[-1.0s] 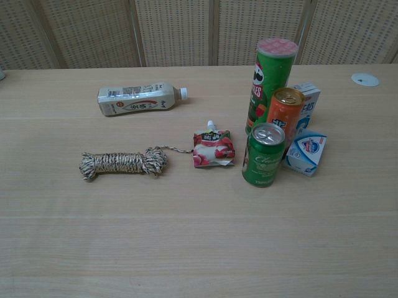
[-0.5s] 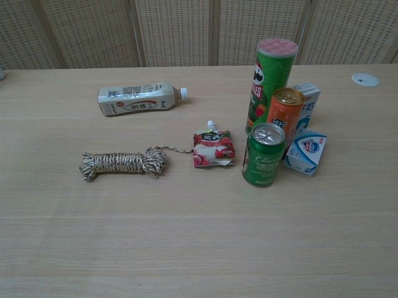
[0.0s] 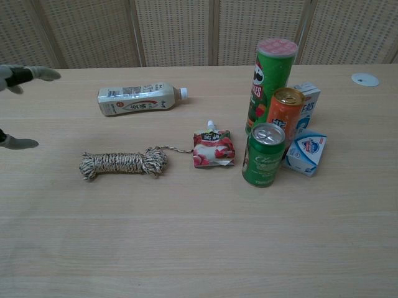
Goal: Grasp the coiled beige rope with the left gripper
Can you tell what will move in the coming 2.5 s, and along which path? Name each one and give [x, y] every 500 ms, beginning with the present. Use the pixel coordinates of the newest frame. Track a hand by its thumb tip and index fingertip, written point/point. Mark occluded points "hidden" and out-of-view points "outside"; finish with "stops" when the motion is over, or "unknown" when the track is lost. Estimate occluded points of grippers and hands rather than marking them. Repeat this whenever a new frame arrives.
coiled beige rope: [123, 163] [123, 163] [123, 163] [123, 164] [113, 174] [101, 146]
left robot hand: [37, 144]/[60, 76] [93, 164]/[118, 101] [119, 177]/[144, 121] [126, 187]/[142, 155] [126, 185]/[129, 167] [122, 154]/[124, 133]

